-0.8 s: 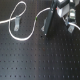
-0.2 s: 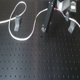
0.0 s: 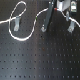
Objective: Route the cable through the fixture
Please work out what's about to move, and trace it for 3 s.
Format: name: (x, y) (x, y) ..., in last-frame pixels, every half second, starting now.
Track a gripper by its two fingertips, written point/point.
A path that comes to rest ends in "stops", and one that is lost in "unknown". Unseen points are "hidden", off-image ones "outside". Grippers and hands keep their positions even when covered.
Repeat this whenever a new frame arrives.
robot gripper: (68, 21)/(69, 19) (70, 20)/(71, 18) (71, 19)/(72, 18) (69, 21)/(71, 19) (68, 25)/(70, 23) stops

